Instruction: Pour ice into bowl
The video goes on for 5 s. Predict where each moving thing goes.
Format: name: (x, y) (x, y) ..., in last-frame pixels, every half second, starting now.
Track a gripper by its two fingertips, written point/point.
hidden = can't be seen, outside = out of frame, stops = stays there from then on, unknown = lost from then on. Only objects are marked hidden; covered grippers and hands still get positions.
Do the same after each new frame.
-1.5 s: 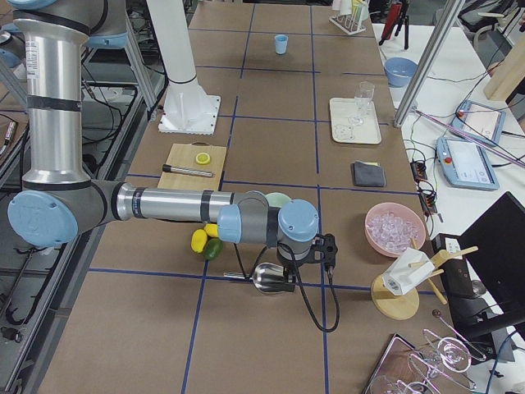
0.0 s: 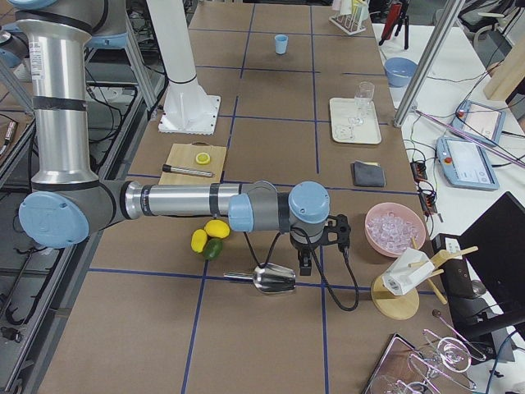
pale green bowl: (276, 209) (276, 209) (276, 209) (276, 209) (276, 209) (276, 209) (275, 205) (276, 190) (279, 155) (279, 128) (280, 101)
robot's left gripper: outside outside/(291, 5) (284, 19)/(283, 26) (280, 18)/(280, 25) (279, 17)/(279, 24) (279, 17)/(279, 24) (279, 17)/(279, 24) (279, 18)/(278, 25) (276, 17)/(276, 25) (273, 23)/(272, 31) (270, 34)/(269, 42)
robot's right gripper: (303, 238)/(304, 268) (302, 235)/(303, 264) (303, 217)/(300, 243) (291, 203)/(289, 226) (275, 208)/(273, 230) (271, 212)/(269, 232) (270, 221)/(270, 224) (270, 207)/(270, 208) (276, 165)/(276, 166) (273, 120)/(272, 121) (272, 99)/(272, 99)

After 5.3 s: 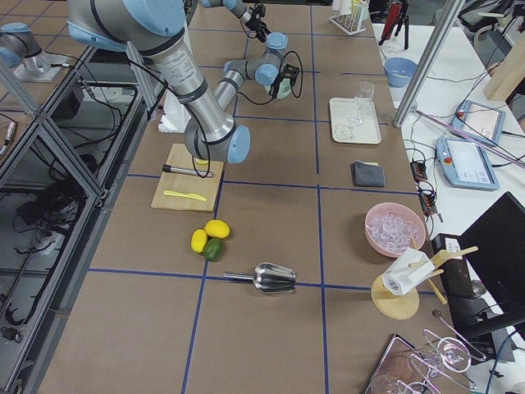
robot's left gripper: (270, 36)/(270, 44) (273, 38)/(272, 47) (273, 40)/(273, 49) (274, 43)/(274, 52) (277, 40)/(277, 49) (279, 41)/(280, 50) (281, 40)/(282, 50) (282, 41)/(283, 50) (283, 43)/(284, 50) (288, 38)/(288, 45) (288, 44)/(287, 51)
robot's right gripper: (274, 97)/(274, 97) (276, 96)/(276, 96) (278, 95)/(278, 96) (281, 88)/(278, 96) (282, 82)/(278, 95) (285, 79)/(281, 93) (290, 91)/(286, 104) (294, 103)/(291, 117) stops

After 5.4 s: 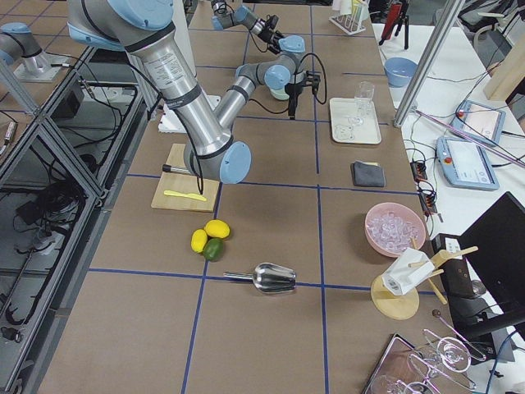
robot's left gripper: (288, 48)/(285, 55) (290, 47)/(287, 54) (293, 54)/(291, 60) (299, 48)/(299, 54) (296, 49)/(295, 57) (297, 47)/(296, 59) (298, 45)/(296, 58) (298, 49)/(296, 61) stops

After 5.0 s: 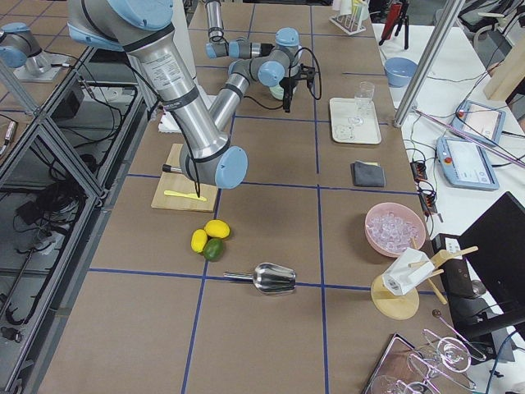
robot's left gripper: (298, 50)/(296, 57) (297, 51)/(295, 58) (296, 51)/(294, 58) (296, 48)/(294, 56) (296, 52)/(293, 61) (296, 54)/(292, 63) (294, 54)/(289, 66) (290, 48)/(285, 59) (289, 38)/(284, 48) (289, 30)/(285, 39) (289, 32)/(286, 39)

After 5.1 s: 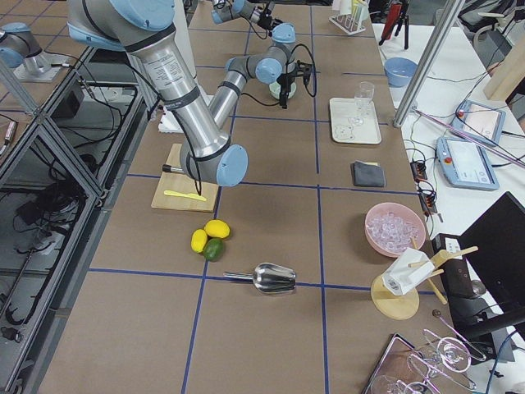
light blue cup: (280, 30) (286, 36) (289, 40) (288, 41) (288, 42) (287, 41) (286, 41) (286, 42) stops
robot's left gripper: (289, 32)/(287, 40) (293, 36)/(292, 43) (293, 40)/(292, 47) (292, 43)/(291, 50) (290, 44)/(289, 51) (289, 44)/(287, 53) (288, 44)/(286, 53) (288, 40)/(285, 49) (287, 36)/(284, 45) (288, 34)/(285, 42) (292, 29)/(289, 38)

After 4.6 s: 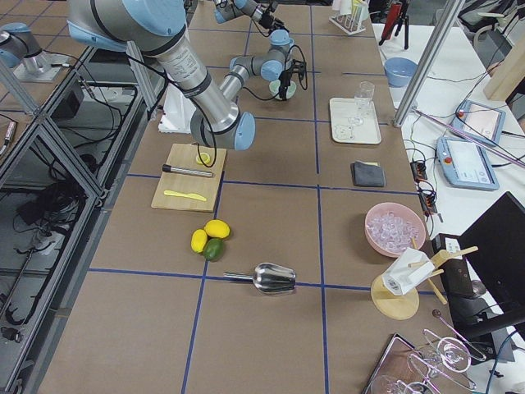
pale green bowl: (283, 89) (283, 89) (283, 89) (283, 88) (282, 82) (286, 90) (294, 110) (296, 135) (289, 172) (285, 200) (283, 213)
robot's left gripper: (288, 33)/(285, 41) (293, 29)/(289, 38) (299, 28)/(295, 39) (308, 23)/(302, 33) (317, 10)/(308, 21) outside/(306, 7) outside/(303, 1) outside/(299, 3) stops
robot's right gripper: (288, 86)/(284, 100) (284, 89)/(281, 102) (282, 93)/(279, 104) (281, 99)/(280, 100) (280, 91)/(280, 92) (284, 93)/(284, 93) (293, 114)/(293, 115) (296, 144)/(296, 145) (292, 182)/(292, 183) (284, 217)/(284, 218) (281, 226)/(281, 227)

